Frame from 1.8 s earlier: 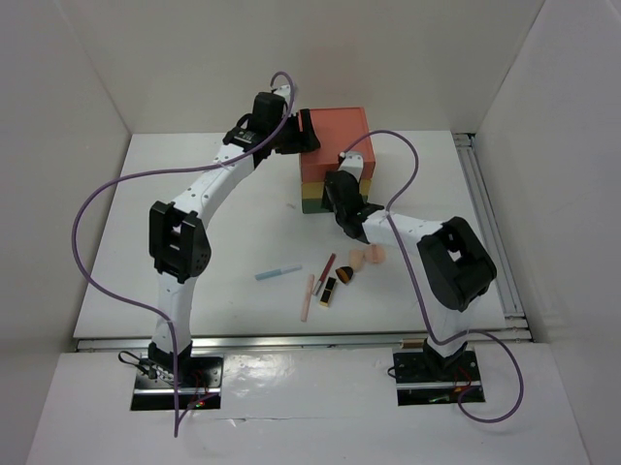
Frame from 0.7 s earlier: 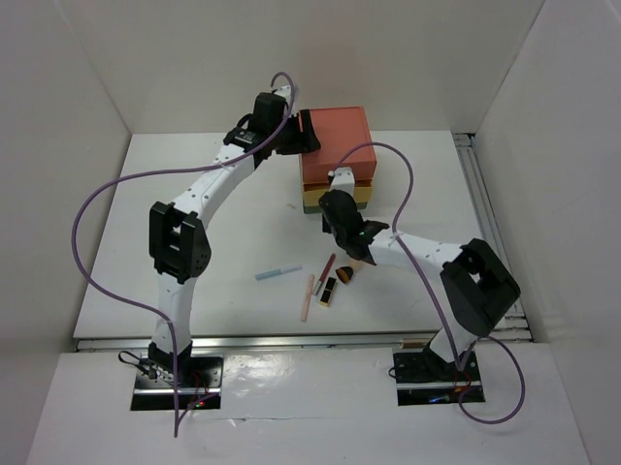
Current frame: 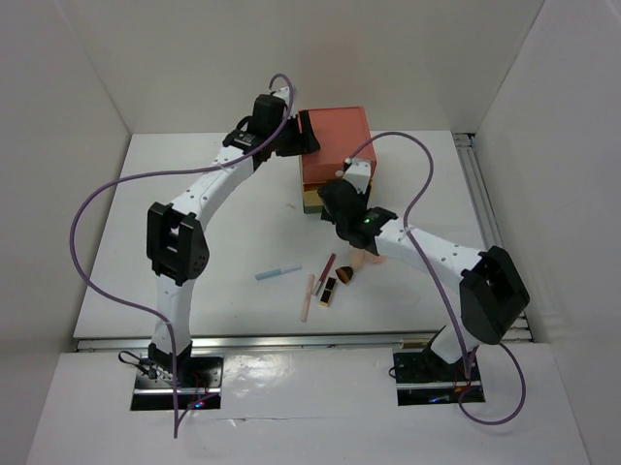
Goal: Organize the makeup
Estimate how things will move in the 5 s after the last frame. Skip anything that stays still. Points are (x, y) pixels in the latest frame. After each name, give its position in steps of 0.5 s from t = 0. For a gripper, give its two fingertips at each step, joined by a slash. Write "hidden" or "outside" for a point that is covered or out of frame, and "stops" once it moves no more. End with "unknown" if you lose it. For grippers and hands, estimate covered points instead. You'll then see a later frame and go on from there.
yellow drawer: (337, 181) (337, 181) (337, 181) (337, 183) (336, 199) (335, 211) stops
black and gold lipstick: (328, 292) (328, 292) (328, 292) (328, 292) (328, 292) (328, 292) (328, 292) (328, 292) hidden hidden (337, 203)
robot's left gripper: (299, 149)/(319, 147) (299, 150)/(319, 147) (299, 150)/(319, 147) (299, 151)/(319, 149) (299, 152)/(319, 149) (295, 153)/(320, 150) (241, 182)/(273, 180) (221, 225)/(253, 219) (222, 229)/(253, 222) (230, 236)/(260, 230) (235, 243)/(265, 238)
robot's right gripper: (331, 205)/(351, 208) (333, 202)/(352, 200) (333, 199)/(348, 198) (335, 198)/(341, 198) (333, 224)/(339, 223) (323, 244)/(347, 242) (313, 282)/(338, 278) (322, 294)/(341, 294) (334, 296)/(341, 296) (313, 267)/(321, 265) (339, 210)/(347, 207)

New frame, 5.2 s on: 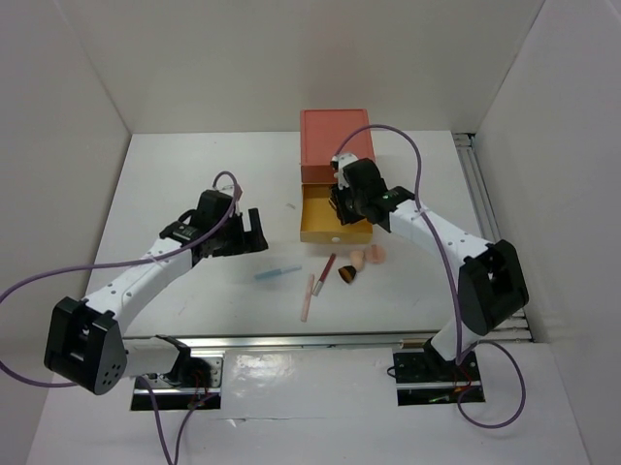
black and gold lipstick: (337, 207) (340, 218) (342, 222) (342, 222) (342, 222) (342, 222) (342, 222) (342, 222) hidden (342, 222) (342, 222)
light blue tube: (278, 272) (278, 272) (276, 270) (278, 270) (265, 271) (267, 233) hidden hidden (355, 220) stops
robot's left gripper: (237, 249)/(267, 245) (244, 265)/(271, 266) (260, 263)/(282, 272) (274, 270)/(285, 274) (260, 283)/(266, 284) (278, 209)/(284, 211) (332, 202)/(336, 207) (333, 189)/(352, 214) (266, 193)/(300, 206) (218, 270)/(253, 267) (214, 277)/(248, 273)
robot's right gripper: (339, 215)/(348, 211) (338, 213)/(360, 206) (341, 211)/(363, 204) (365, 206)/(387, 204) (373, 203)/(395, 203) (391, 203)/(420, 207) (402, 202)/(433, 208) (398, 209)/(429, 214) (311, 269)/(339, 252) (294, 317)/(314, 306) (288, 313)/(307, 309)

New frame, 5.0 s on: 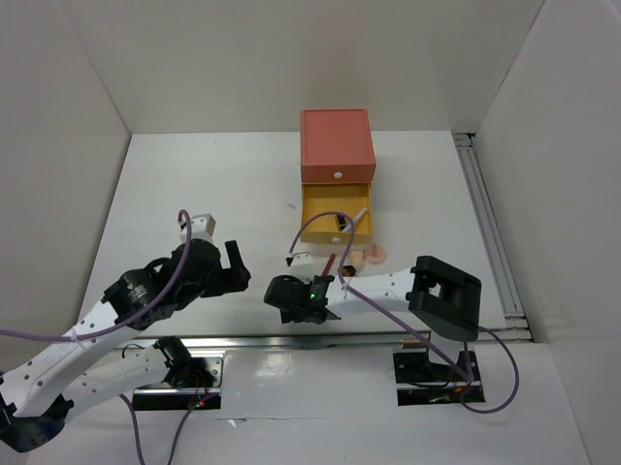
pale pink makeup stick: hidden hidden (277, 246) (319, 209) hidden (337, 203) (337, 212) stops
robot's left gripper: (214, 277)/(248, 273) (213, 282)/(247, 278) (205, 275)/(239, 270) (228, 269)/(262, 269) (277, 288)/(304, 296) (303, 283)/(329, 289) (309, 282)/(334, 288) (323, 282)/(327, 283) (310, 309)/(314, 312) (335, 214)/(339, 217) (332, 201)/(341, 211)
robot's right gripper: (288, 312)/(307, 309) (280, 302)/(283, 302) (281, 259)/(284, 258) (329, 215)/(331, 213) (332, 211)/(352, 197) (381, 192)/(412, 193) (380, 202)/(410, 204) (386, 206)/(416, 208) (389, 211)/(418, 213) (402, 208)/(433, 214) (405, 208)/(437, 215)

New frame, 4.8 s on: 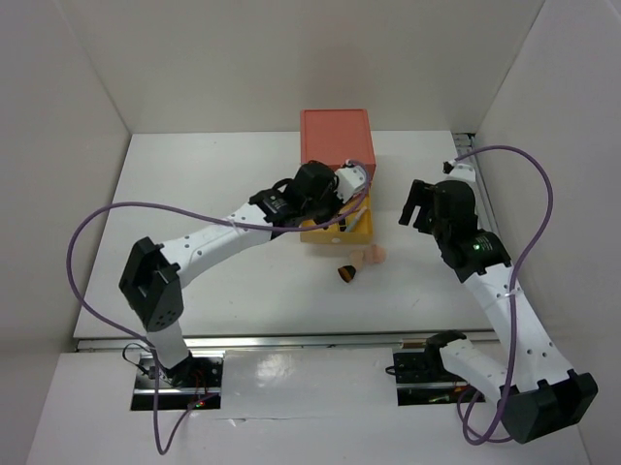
yellow drawer: (336, 213) (336, 213) (336, 213) (336, 213) (336, 210) (336, 205) (338, 185) (339, 172) stops
robot's left gripper: (334, 207)/(337, 211) (321, 184)/(343, 207) (265, 117)/(295, 122) (295, 144)/(322, 144) (301, 147)/(326, 146) (302, 146)/(326, 144) (304, 145)/(327, 144) stops
robot's right gripper: (406, 208)/(437, 215) (398, 211)/(430, 217) (333, 255)/(359, 243) (327, 264)/(347, 260) (330, 244)/(343, 244) (330, 233)/(338, 233) (333, 210)/(340, 210) (330, 188)/(341, 190) (330, 202)/(349, 205) (331, 202)/(345, 204) (337, 201)/(340, 201)

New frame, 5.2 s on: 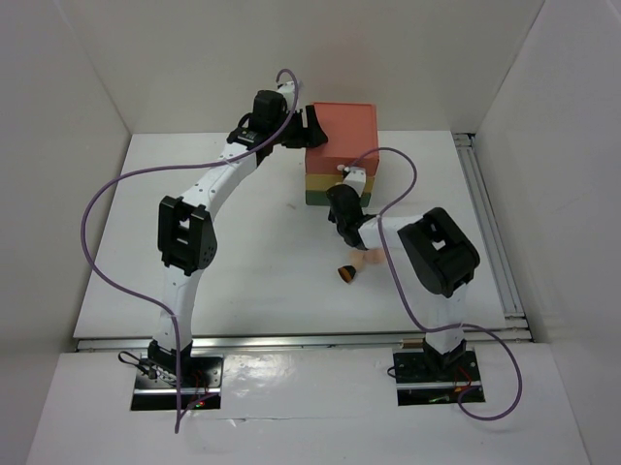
green drawer: (339, 184) (339, 184) (339, 184) (339, 184) (339, 184) (339, 184) (339, 184) (339, 184) (339, 197) (336, 215) (335, 218)
robot's left gripper: (307, 141)/(327, 141) (307, 142)/(327, 142) (307, 142)/(327, 142) (306, 142)/(326, 142) (306, 143)/(326, 143) (306, 144)/(326, 144) (306, 144)/(326, 144) (306, 144)/(326, 144) (306, 145)/(326, 144) (305, 147)/(326, 146) (286, 154)/(314, 155)
robot's right gripper: (338, 206)/(339, 206) (340, 230)/(342, 230) (332, 202)/(345, 202) (337, 200)/(341, 201) (337, 225)/(337, 225) (332, 198)/(343, 199) (334, 196)/(344, 197) (336, 198)/(342, 198) (336, 212)/(342, 212) (325, 243)/(340, 243) (325, 238)/(350, 238)

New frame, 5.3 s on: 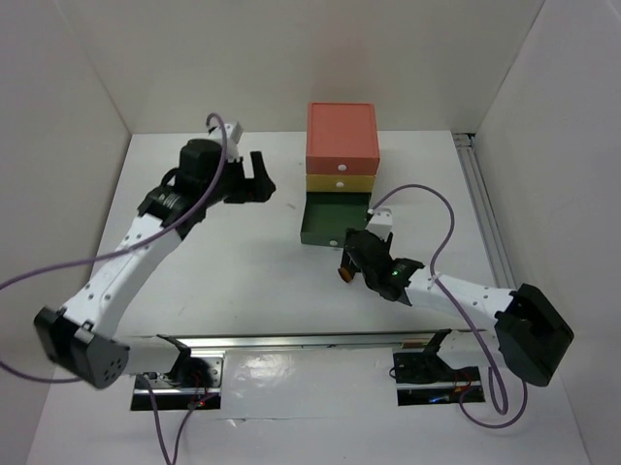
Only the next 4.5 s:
beige egg-shaped makeup sponge: hidden hidden (344, 222) (355, 216) stops
short brown kabuki brush: (347, 273) (347, 273) (345, 275) hidden hidden (322, 278) (322, 278) hidden hidden hidden
robot's left gripper: (243, 186)/(275, 186) (248, 227)/(279, 227) (262, 241)/(292, 244) (309, 269)/(335, 281) (337, 269)/(360, 284) (346, 271)/(351, 274) (335, 244)/(358, 259) (306, 267)/(330, 282) (315, 272)/(332, 282) (314, 271)/(329, 280)
robot's right gripper: (347, 250)/(370, 252) (351, 256)/(361, 257) (348, 237)/(348, 237) (343, 212)/(370, 216) (412, 202)/(439, 219) (413, 208)/(440, 225) (411, 219)/(437, 235) stops

